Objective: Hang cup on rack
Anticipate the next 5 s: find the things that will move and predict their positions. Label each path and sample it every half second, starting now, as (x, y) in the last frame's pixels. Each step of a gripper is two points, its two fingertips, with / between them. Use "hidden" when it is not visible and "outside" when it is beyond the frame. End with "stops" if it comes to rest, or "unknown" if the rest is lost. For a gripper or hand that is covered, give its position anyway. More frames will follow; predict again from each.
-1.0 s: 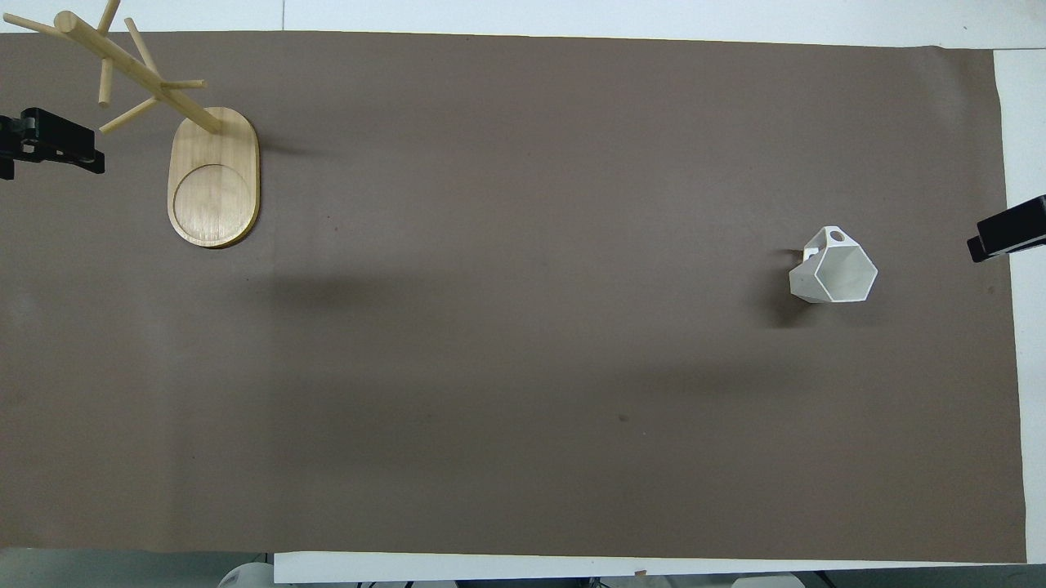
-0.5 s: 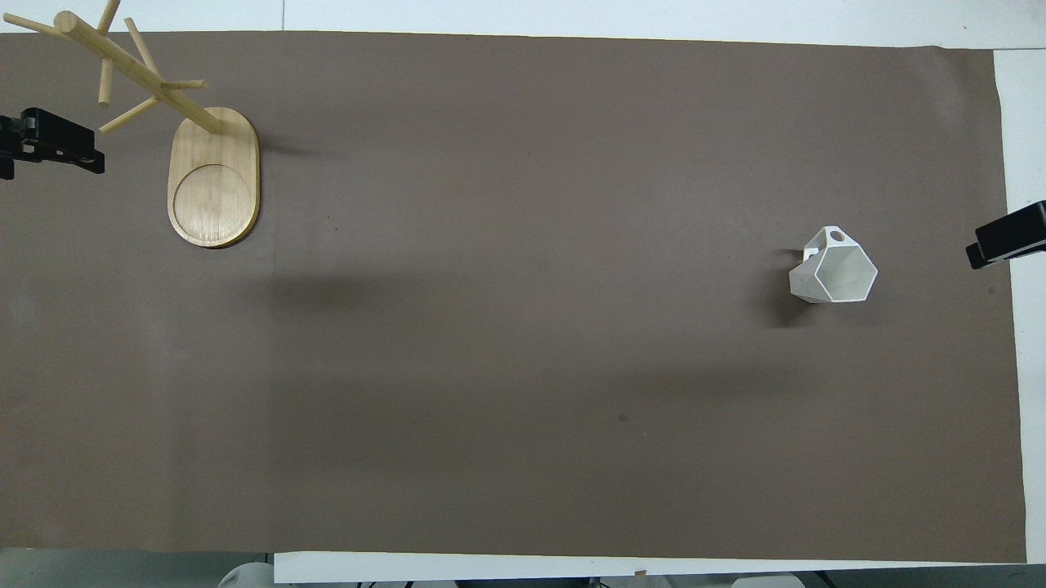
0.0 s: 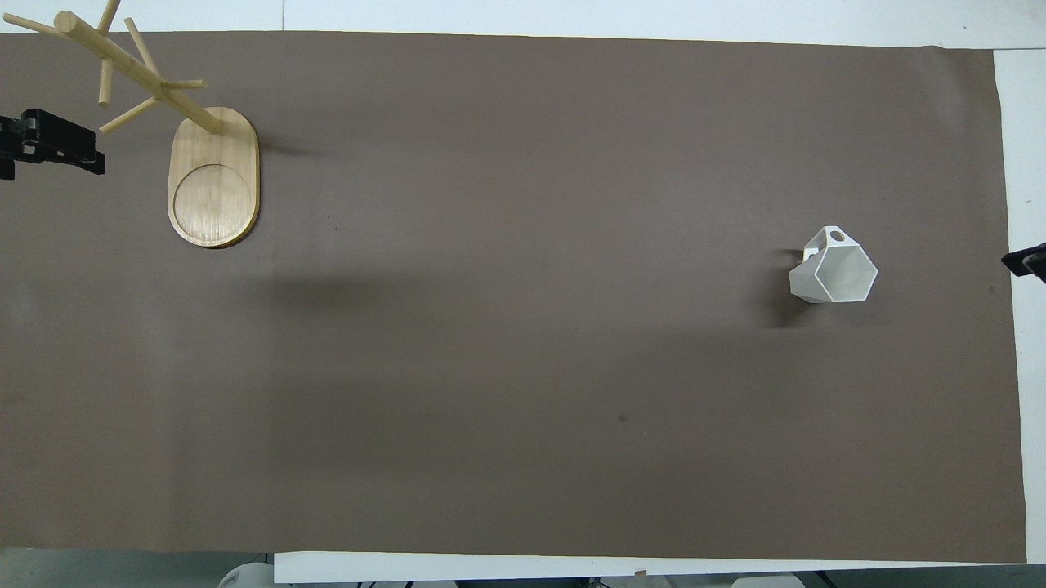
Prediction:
white faceted cup: (834, 268) (834, 268) (834, 268) (834, 268) (834, 268) (831, 269) (789, 251) (680, 188) (564, 168) (515, 168) (514, 168)
robot's left gripper: (92, 163)/(7, 170) (115, 181)/(30, 186) (266, 165)/(183, 186) (293, 146)/(213, 172) (293, 146)/(214, 173) (298, 159)/(218, 184) (338, 200)/(260, 226) (369, 197)/(292, 221) (487, 196)/(416, 220) (500, 175)/(437, 200) (479, 180)/(473, 182)
robot's right gripper: outside/(1012, 262) (1003, 197)/(997, 263) (934, 237)/(937, 300) (863, 256)/(867, 314) (832, 253)/(838, 310) (811, 250)/(817, 307) (787, 258)/(793, 304) (670, 182)/(672, 231) (532, 160)/(519, 212) (511, 165)/(494, 216) (513, 164)/(496, 215)

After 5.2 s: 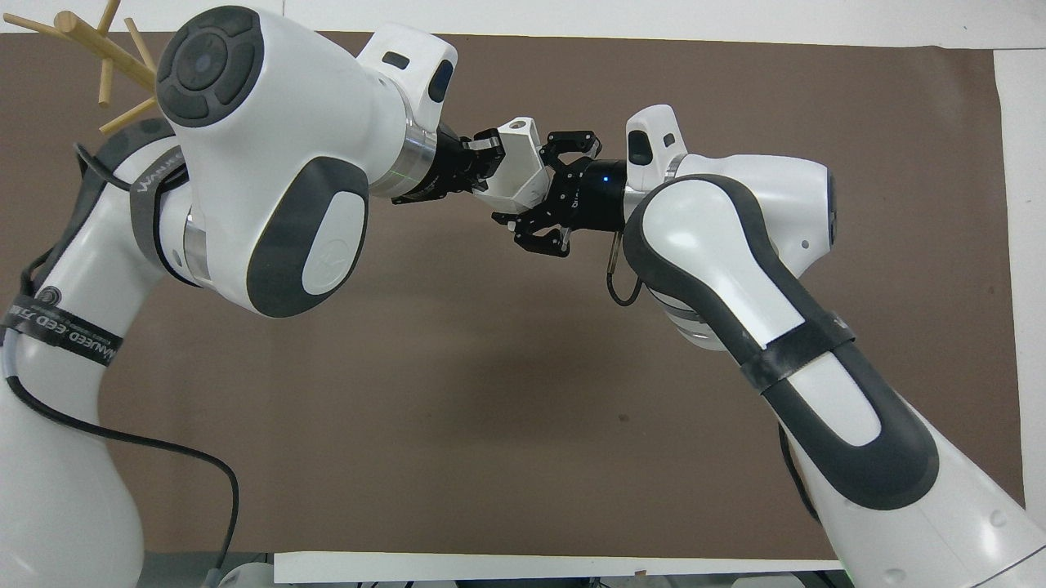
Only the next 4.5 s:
white faceted cup: (513, 168) (510, 169) (459, 145) (351, 92) (262, 84) (233, 99) (219, 111) (206, 116) stops
robot's left gripper: (478, 180)/(474, 181) (480, 182)/(476, 183) (419, 164)/(416, 166) (321, 106)/(319, 108) (232, 115)/(231, 118) (212, 123)/(211, 125) (198, 138)/(198, 141) (196, 156)/(185, 184) (129, 193)/(67, 233) (73, 215)/outside
robot's right gripper: (513, 163)/(496, 214) (530, 152)/(508, 217) (728, 175)/(723, 240) (912, 206)/(892, 264) outside/(994, 265) outside/(1000, 266) stops

